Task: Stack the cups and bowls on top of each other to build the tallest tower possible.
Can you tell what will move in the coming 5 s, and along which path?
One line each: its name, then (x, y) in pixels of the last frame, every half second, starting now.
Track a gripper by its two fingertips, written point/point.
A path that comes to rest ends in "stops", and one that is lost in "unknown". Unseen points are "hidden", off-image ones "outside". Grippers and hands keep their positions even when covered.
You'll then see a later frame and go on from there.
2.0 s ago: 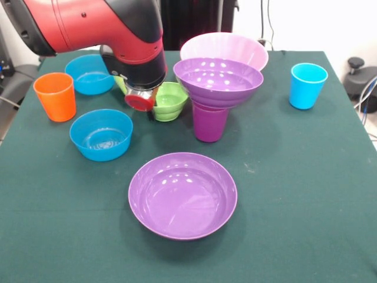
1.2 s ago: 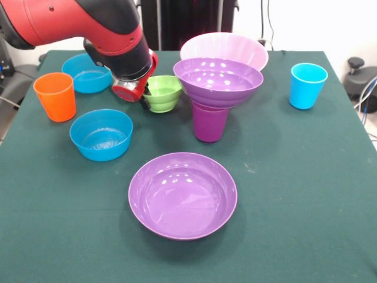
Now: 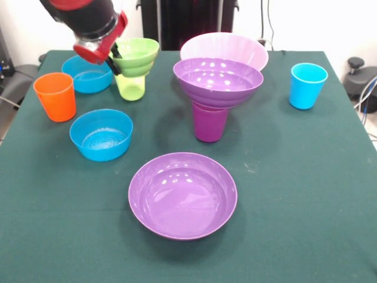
green bowl: (134, 57) (143, 47) (177, 38) (197, 37) (202, 41) (204, 54) (216, 62) (218, 65) (212, 69) (208, 71) (205, 72)
gripper: (122, 67)/(122, 67) (131, 56)/(131, 56) (167, 49)/(167, 49) (191, 45)/(191, 45) (192, 50)/(192, 50) (193, 63)/(193, 63) (207, 71)/(207, 71) (212, 73)/(212, 73) (202, 78)/(202, 78) (199, 82)/(199, 82) (195, 83)/(195, 83)

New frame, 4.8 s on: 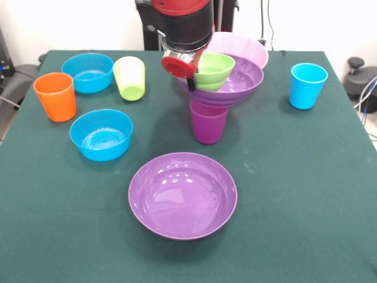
green bowl: (206, 72) (204, 73) (204, 75) (205, 78) (205, 79) (209, 83) (213, 95) (215, 102) (215, 100) (213, 97) (206, 95)
purple bowl: (219, 80) (216, 78) (215, 79) (209, 82) (207, 83) (206, 84) (206, 88) stops
gripper: (197, 82)/(197, 82) (193, 84)/(193, 84) (194, 85)/(194, 85) (195, 88)/(195, 88) (195, 89)/(195, 89) (199, 93)/(199, 93) (207, 105)/(207, 105) (206, 109)/(206, 109) (207, 108)/(207, 108) (205, 104)/(205, 104) (195, 102)/(195, 102)

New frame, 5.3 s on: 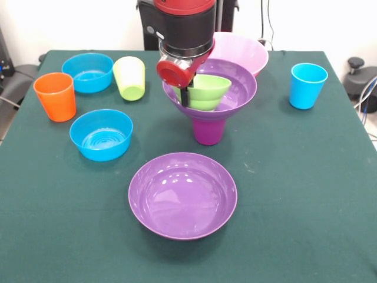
green bowl: (201, 93) (203, 91) (211, 89) (215, 86) (215, 81) (213, 75) stops
gripper: (190, 99)/(190, 99) (192, 96)/(192, 96) (202, 94)/(202, 94) (205, 93)/(205, 93) (206, 88)/(206, 88) (203, 82)/(203, 82) (203, 82)/(203, 82) (203, 82)/(203, 82) (203, 82)/(203, 82) (203, 82)/(203, 82) (204, 85)/(204, 85)

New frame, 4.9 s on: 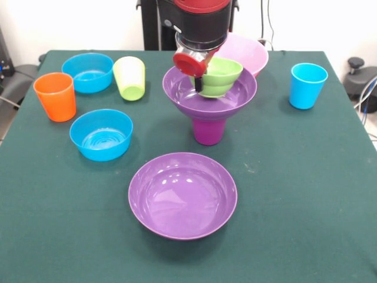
green bowl: (214, 77) (213, 79) (212, 78) (211, 79) (210, 85) stops
gripper: (204, 84)/(204, 84) (203, 86)/(203, 86) (202, 84)/(202, 84) (201, 84)/(201, 84) (206, 76)/(196, 91) (205, 76)/(195, 91) (201, 71)/(190, 86) (196, 64)/(184, 78) (170, 46)/(156, 60) (118, 44)/(101, 57) (110, 59)/(92, 72)

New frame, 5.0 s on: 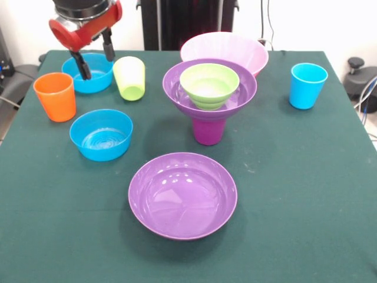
gripper: (110, 59)/(93, 73) (124, 65)/(108, 79) (130, 66)/(114, 81) (133, 65)/(117, 80) (128, 63)/(112, 78) (126, 63)/(109, 78) (125, 65)/(107, 80) (123, 65)/(106, 80) stops

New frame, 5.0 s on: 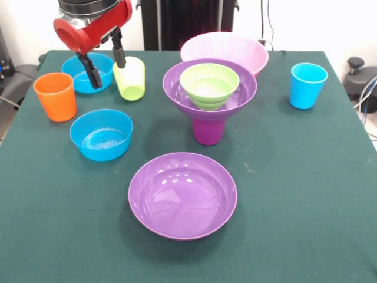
gripper: (122, 66)/(104, 81) (115, 78)/(97, 93) (106, 86)/(94, 104) (111, 97)/(105, 116) (125, 104)/(120, 123) (120, 116)/(114, 136) (103, 135)/(98, 155) (95, 148)/(91, 168) (97, 151)/(94, 170) (96, 150)/(92, 169) (99, 147)/(95, 167)

